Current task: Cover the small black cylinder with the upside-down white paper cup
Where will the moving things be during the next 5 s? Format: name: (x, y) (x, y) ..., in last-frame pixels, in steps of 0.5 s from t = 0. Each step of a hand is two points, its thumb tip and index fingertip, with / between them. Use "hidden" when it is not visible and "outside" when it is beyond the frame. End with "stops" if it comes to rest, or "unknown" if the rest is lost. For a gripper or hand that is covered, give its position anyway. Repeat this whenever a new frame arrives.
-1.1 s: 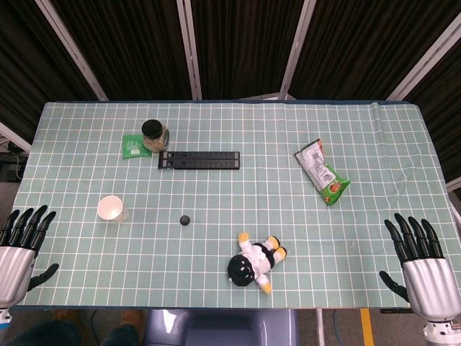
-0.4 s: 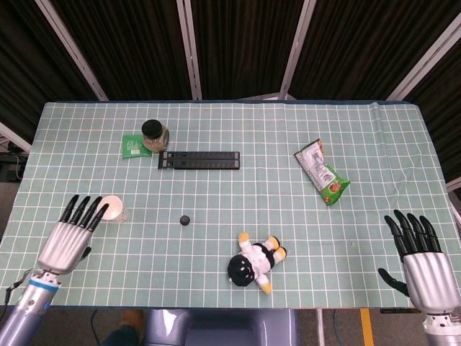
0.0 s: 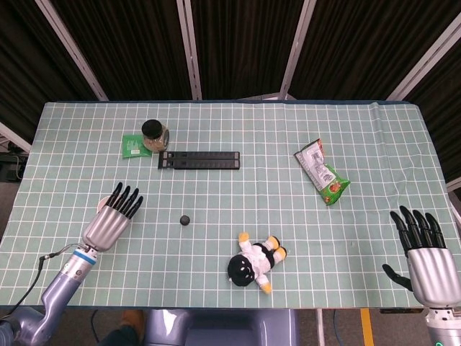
white paper cup: (112, 209) (112, 209) (113, 209) (122, 208) (132, 210) (138, 200) (139, 196) (135, 199) (131, 202) (143, 201) (166, 207)
left robot hand: (122, 226)/(142, 197) (123, 223)/(138, 196) (119, 220)/(128, 203) (121, 218)/(121, 199) (130, 221)/(127, 197) (126, 223)/(131, 178) (137, 217)/(153, 181) (144, 213)/(159, 183) (140, 214)/(153, 187) (149, 208)/(147, 187) (168, 211)/(162, 192)

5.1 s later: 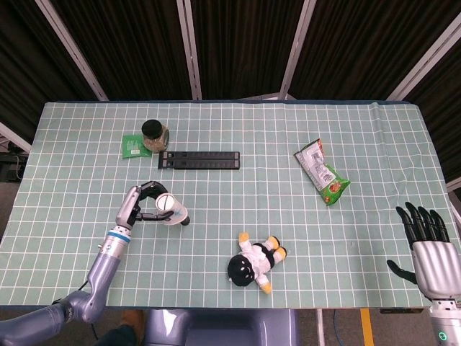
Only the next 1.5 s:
white paper cup: (171, 209) (182, 215) stops
left robot hand: (172, 213)/(166, 193) (185, 220)/(178, 196) (178, 221)/(168, 176) (145, 219)/(133, 167)

